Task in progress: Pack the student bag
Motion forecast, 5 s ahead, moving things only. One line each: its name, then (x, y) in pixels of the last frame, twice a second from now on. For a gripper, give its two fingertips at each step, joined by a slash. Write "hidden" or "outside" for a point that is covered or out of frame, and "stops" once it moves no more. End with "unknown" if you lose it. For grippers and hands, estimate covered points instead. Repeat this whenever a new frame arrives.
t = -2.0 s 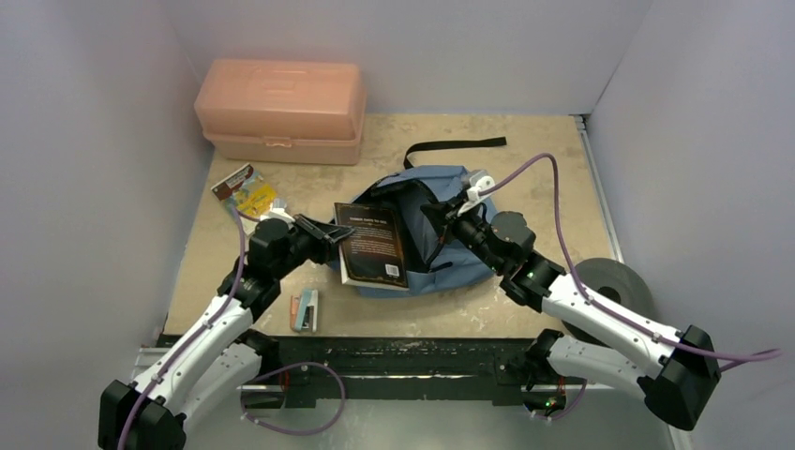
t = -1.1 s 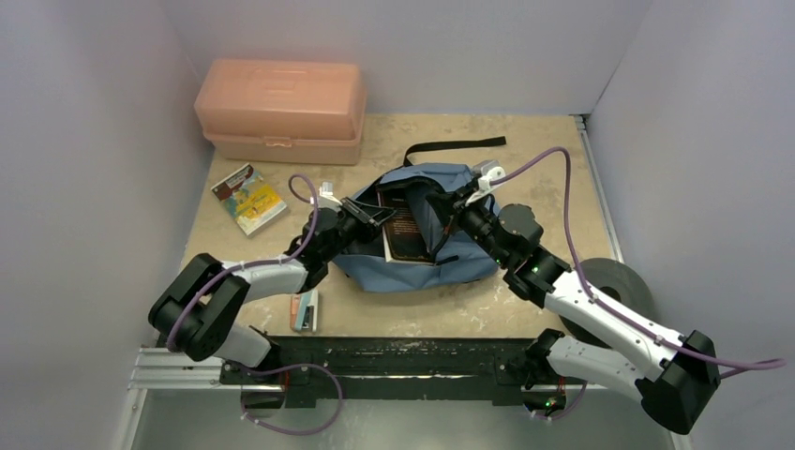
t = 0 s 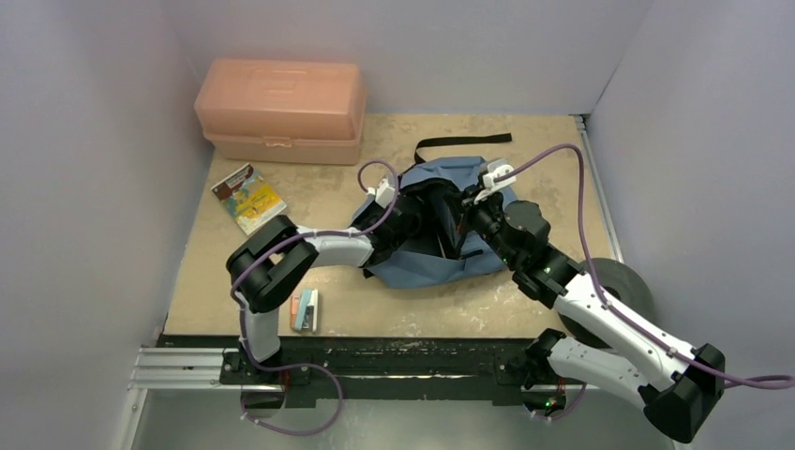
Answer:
blue backpack: (435, 223) (437, 223) (444, 222) stops
yellow and teal paperback book: (250, 199) (250, 199) (250, 199) (250, 199) (250, 199) (250, 199) (250, 199) (250, 199) (255, 201) (276, 209) (289, 226)
robot's left gripper: (435, 218)/(444, 209) (426, 220)/(434, 214) (451, 215)/(452, 214) (442, 230)/(453, 223) (337, 228)/(356, 224) (250, 238)/(269, 212) (230, 221)/(246, 195) (230, 230)/(247, 205) (245, 226)/(256, 206) (278, 240)/(289, 225) (280, 240)/(292, 220)
robot's right gripper: (445, 192)/(445, 192) (447, 194)/(447, 194) (447, 197)/(447, 197) (456, 194)/(456, 194) (433, 217)/(441, 214) (375, 233)/(398, 210) (290, 195)/(314, 185) (269, 193)/(290, 189) (276, 201)/(279, 200) (308, 213)/(308, 213) (315, 226)/(315, 226)

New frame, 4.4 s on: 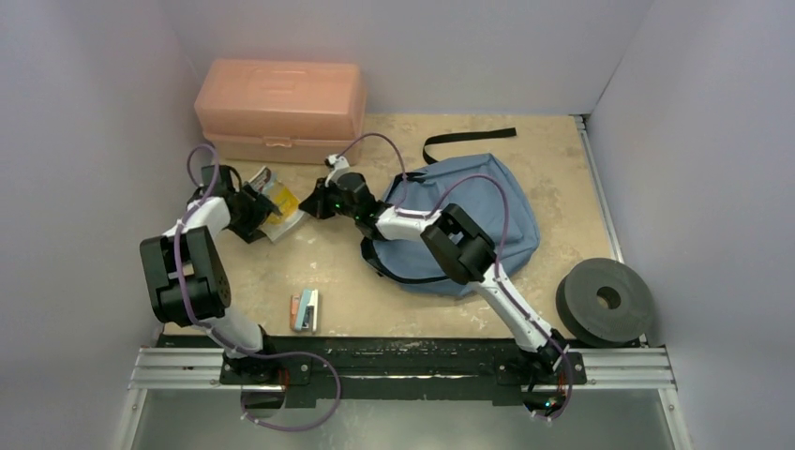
yellow and teal paperback book: (273, 205) (286, 223) (295, 234) (297, 235) (296, 235) (296, 228) (294, 208) (301, 197) (306, 198) (316, 205) (320, 231)
robot's left gripper: (268, 233)/(281, 215) (280, 246)/(292, 229) (292, 220)/(305, 197) (295, 231)/(312, 216) (295, 226)/(296, 225) (277, 229)/(278, 228) (278, 216)/(279, 215) (291, 205)/(292, 203) (296, 208)/(297, 206) (309, 217)/(310, 216) (309, 242)/(317, 230)
robot's right gripper: (298, 207)/(298, 207) (312, 225)/(312, 225) (322, 225)/(322, 225) (322, 223)/(322, 223) (317, 231)/(317, 230) (315, 214)/(343, 194) (333, 226)/(354, 223) (338, 220)/(353, 230) (346, 203)/(357, 214) (346, 204)/(348, 203) (337, 230)/(339, 229)

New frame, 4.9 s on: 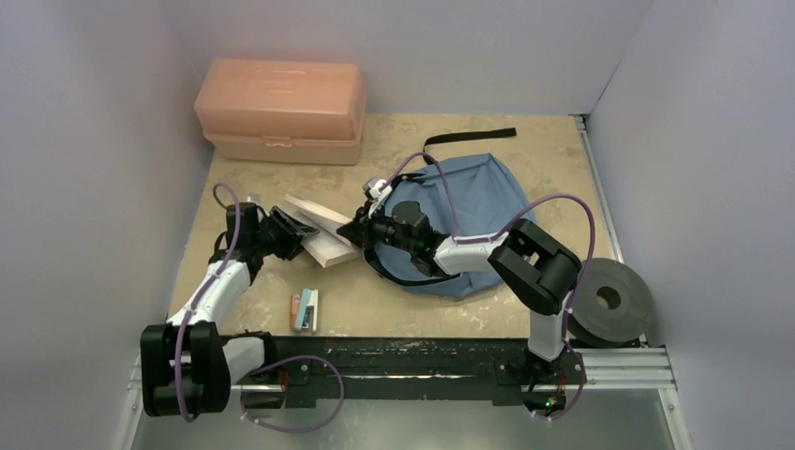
yellow and teal paperback book: (320, 231) (320, 232) (316, 238) (312, 243) (310, 235) (313, 234) (315, 238) (322, 245) (356, 251) (401, 245) (434, 224)
robot's left gripper: (311, 240)/(317, 231) (304, 239)/(318, 216) (303, 240)/(316, 214) (306, 242)/(310, 235) (300, 237)/(304, 233) (299, 227)/(303, 225) (302, 232)/(306, 229) (308, 238)/(312, 235) (342, 244)/(344, 241) (388, 234)/(390, 230) (421, 213)/(423, 209)
robot's right gripper: (338, 230)/(339, 228) (336, 233)/(337, 232) (329, 250)/(330, 249) (324, 266)/(334, 253) (344, 251)/(376, 229) (374, 264)/(401, 248) (378, 259)/(403, 245) (402, 241)/(402, 241) (435, 210)/(435, 210) (444, 197)/(444, 197) (447, 188)/(447, 188)

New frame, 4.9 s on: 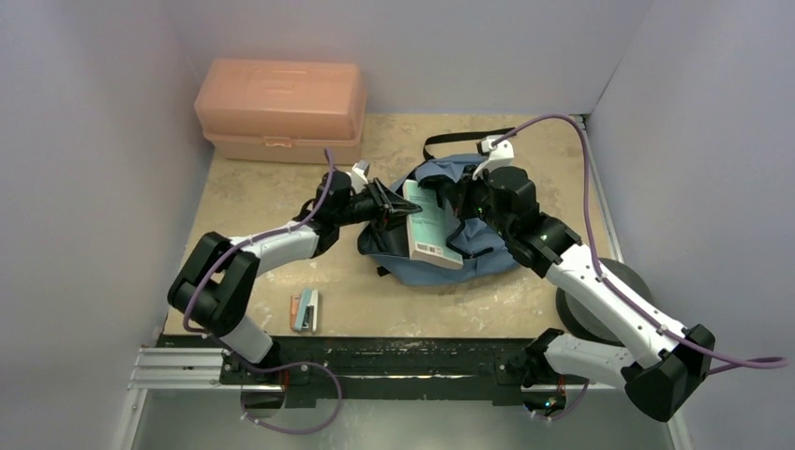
blue backpack: (447, 220) (448, 218) (448, 216) (449, 215) (449, 216) (448, 218) (450, 216) (427, 214) stops
yellow and teal paperback book: (432, 225) (445, 220) (458, 216) hidden hidden hidden hidden hidden hidden hidden hidden
robot's left gripper: (418, 213)/(420, 209) (431, 208)/(433, 205) (437, 191)/(439, 188) (473, 195)/(474, 192) (441, 218)/(460, 201) (362, 236)/(391, 230) (370, 245)/(370, 245) (380, 280)/(380, 280) (353, 280)/(370, 274) (335, 282)/(355, 275) (338, 285)/(358, 277)
robot's right gripper: (447, 189)/(447, 189) (452, 191)/(452, 191) (451, 190)/(451, 190) (448, 190)/(448, 190) (453, 190)/(453, 190) (427, 220)/(451, 210) (465, 228)/(498, 233) (467, 209)/(490, 213) (389, 154)/(416, 148) (351, 173)/(365, 165) (350, 172)/(363, 164)

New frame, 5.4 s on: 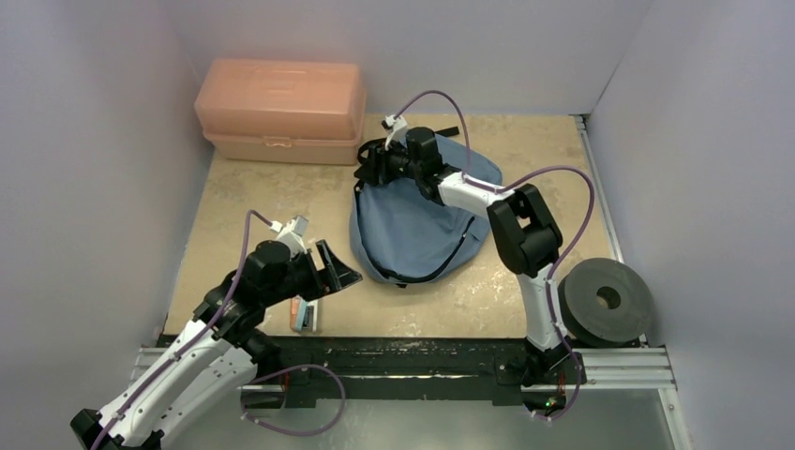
robot's left gripper: (341, 283)/(360, 276) (338, 279)/(358, 272) (323, 253)/(344, 242) (320, 182)/(341, 171) (324, 181)/(346, 175) (325, 184)/(345, 178) (322, 185)/(336, 173) (352, 178)/(364, 166) (370, 188)/(375, 185) (373, 194)/(376, 192) (351, 206)/(368, 194)
robot's right gripper: (354, 173)/(366, 166) (353, 178)/(362, 173) (355, 172)/(373, 172) (361, 178)/(374, 185) (363, 175)/(369, 178) (363, 177)/(367, 179) (347, 184)/(347, 184) (343, 198)/(343, 198) (346, 205)/(346, 205) (361, 270)/(361, 270) (390, 271)/(390, 271)

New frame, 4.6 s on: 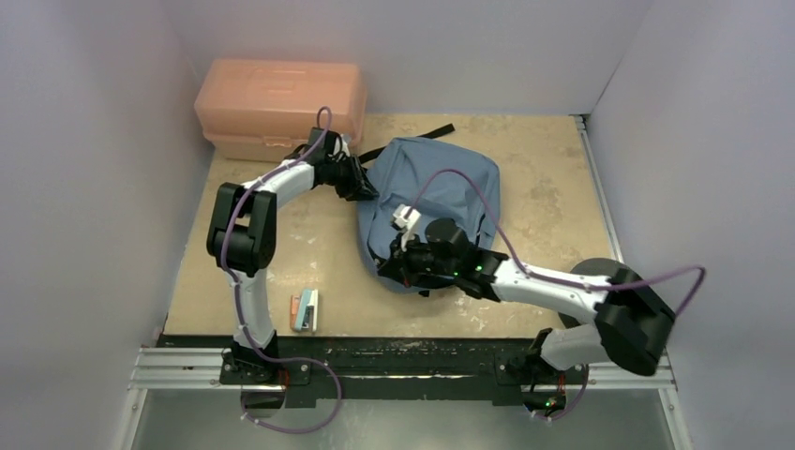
blue backpack: (429, 215) (431, 216) (432, 219) (410, 218) (398, 218) stops
robot's left gripper: (373, 196)/(377, 193) (350, 216)/(366, 204) (384, 258)/(391, 251) (348, 239)/(348, 239) (330, 233)/(330, 233) (333, 236)/(333, 236) (334, 237)/(334, 237) (334, 237)/(334, 237) (335, 266)/(347, 253) (346, 275)/(346, 275) (340, 274)/(340, 274)
robot's right gripper: (377, 273)/(377, 273) (389, 271)/(389, 271) (386, 283)/(386, 283) (394, 291)/(394, 291) (407, 294)/(414, 290) (362, 287)/(373, 286) (365, 292)/(372, 291) (366, 287)/(366, 287) (361, 286)/(361, 286) (376, 289)/(376, 289) (432, 280)/(432, 280)

